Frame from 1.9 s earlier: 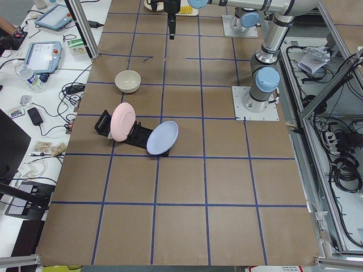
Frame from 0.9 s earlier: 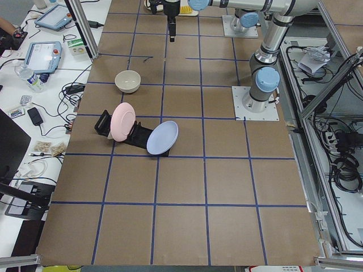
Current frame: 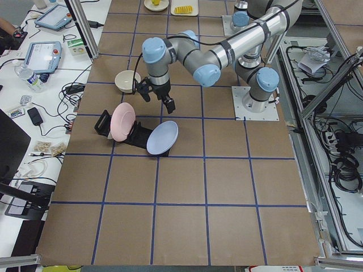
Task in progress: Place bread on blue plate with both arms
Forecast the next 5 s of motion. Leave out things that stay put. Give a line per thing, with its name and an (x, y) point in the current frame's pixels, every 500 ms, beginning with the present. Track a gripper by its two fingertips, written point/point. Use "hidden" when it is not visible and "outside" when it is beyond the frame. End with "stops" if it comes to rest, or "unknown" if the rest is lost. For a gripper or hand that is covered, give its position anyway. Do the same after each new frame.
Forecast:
blue plate: (162, 138) (162, 138) (162, 138) (157, 137) (151, 137) (151, 137) (152, 138) (154, 135) (158, 125) (157, 101) (155, 75)
left gripper: (170, 113)/(173, 109) (170, 129)/(174, 125) (171, 146)/(175, 141) (170, 148)/(175, 144) (169, 147)/(174, 143) (168, 149)/(172, 146) (166, 151)/(169, 149) (166, 151)/(169, 148) (169, 141)/(171, 138) (167, 115)/(169, 113) (165, 87)/(166, 85)

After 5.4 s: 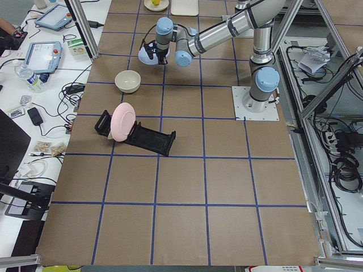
blue plate: (153, 54) (157, 54) (161, 55) stops
yellow ridged bread: hidden hidden hidden hidden hidden (166, 45) (166, 49) (167, 53) stops
left gripper: (163, 64)/(164, 62) (162, 60)/(163, 57) (161, 56)/(162, 52) (165, 44)/(165, 40) (168, 41)/(168, 38) (172, 38)/(172, 35) (172, 37)/(172, 34) (170, 38)/(170, 34) (167, 38)/(167, 35) (163, 39)/(163, 36) (163, 40)/(163, 37)

